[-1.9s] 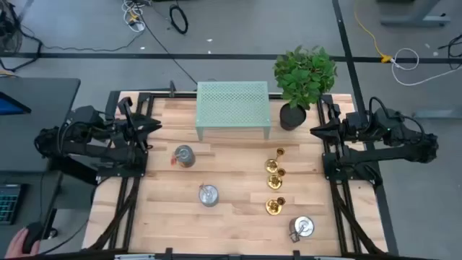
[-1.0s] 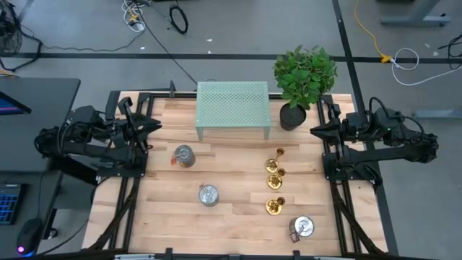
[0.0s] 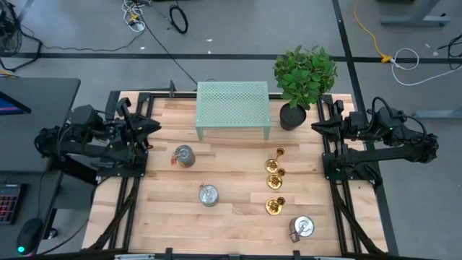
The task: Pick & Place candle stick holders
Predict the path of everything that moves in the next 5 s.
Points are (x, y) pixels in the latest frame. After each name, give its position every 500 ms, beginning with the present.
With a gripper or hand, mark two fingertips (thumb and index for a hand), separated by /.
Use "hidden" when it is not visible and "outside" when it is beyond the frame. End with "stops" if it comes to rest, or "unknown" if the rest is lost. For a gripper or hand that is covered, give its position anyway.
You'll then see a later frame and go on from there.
robot's left gripper: (162, 124)/(163, 127) (164, 130)/(164, 133) (174, 123)/(174, 125) (181, 141)/(181, 150) (180, 145)/(184, 159) (181, 144)/(185, 159) (184, 145)/(186, 160) (184, 149)/(186, 165) (187, 149)/(188, 165) (184, 146)/(187, 164) (183, 145)/(186, 162)

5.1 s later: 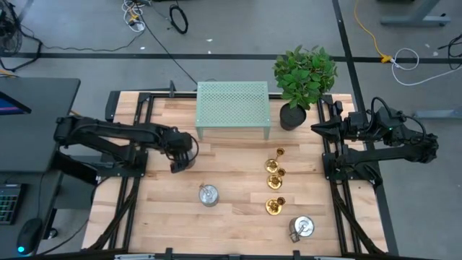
silver candle tin with orange tag: (185, 157) (185, 157) (185, 157) (185, 157) (185, 157) (185, 157) (186, 156) (187, 155) (188, 155) (200, 131) (216, 102)
robot's left gripper: (183, 145)/(186, 162) (182, 147)/(186, 163) (185, 147)/(189, 163) (183, 147)/(187, 163) (184, 148)/(188, 163) (184, 147)/(188, 163) (182, 148)/(186, 163) (184, 148)/(188, 163) (186, 147)/(189, 163) (192, 120)/(198, 137) (210, 90)/(216, 106)

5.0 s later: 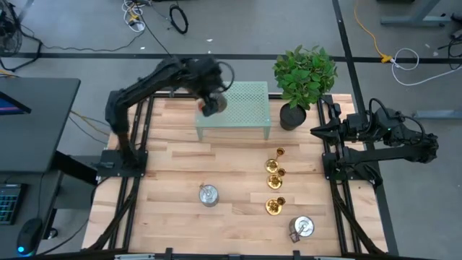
silver candle tin with orange tag: (216, 102) (217, 86) (229, 86) (233, 86) (219, 87) (208, 85) stops
human hand: outside (193, 247)/(183, 239) (204, 248)/(195, 239) (209, 251)/(199, 240) (193, 247)/(183, 239) (179, 243)/(169, 235) (177, 241)/(167, 233) stops
robot's left gripper: (210, 90)/(216, 106) (213, 77)/(220, 91) (231, 76)/(237, 90) (228, 77)/(234, 91) (215, 77)/(222, 91) (202, 76)/(210, 89) stops

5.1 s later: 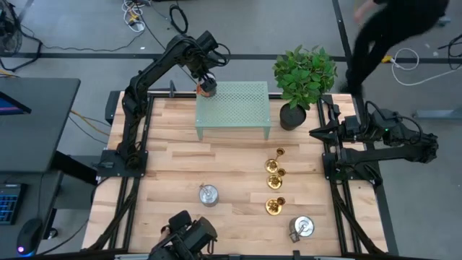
robot's left gripper: (202, 75)/(210, 87) (202, 74)/(210, 87) (202, 69)/(210, 83) (206, 86)/(208, 102) (220, 132)/(215, 152) (210, 168)/(208, 191) (205, 182)/(205, 203) (207, 185)/(207, 204) (209, 185)/(208, 204) (209, 181)/(208, 201) (207, 178)/(206, 197)
robot's right gripper: (309, 135)/(309, 132) (309, 135)/(309, 132) (309, 135)/(309, 132) (309, 135)/(309, 133) (309, 135)/(309, 133) (309, 137)/(309, 135) (311, 144)/(311, 142) (311, 148)/(310, 146) (306, 150)/(305, 148) stops

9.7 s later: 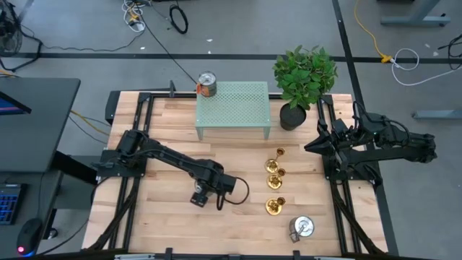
silver candle tin: (204, 187) (201, 186) (201, 187) (200, 188) (200, 185) (201, 181) (201, 177) (209, 160) (214, 139) (222, 119) (232, 100)
robot's left gripper: (211, 179)/(203, 196) (207, 180)/(199, 196) (206, 179)/(198, 196) (205, 181)/(198, 197) (205, 182)/(198, 199) (203, 181)/(197, 198) (206, 174)/(202, 192) (215, 150)/(216, 169) (215, 129)/(221, 145) (213, 110)/(221, 124) (228, 92)/(235, 105)

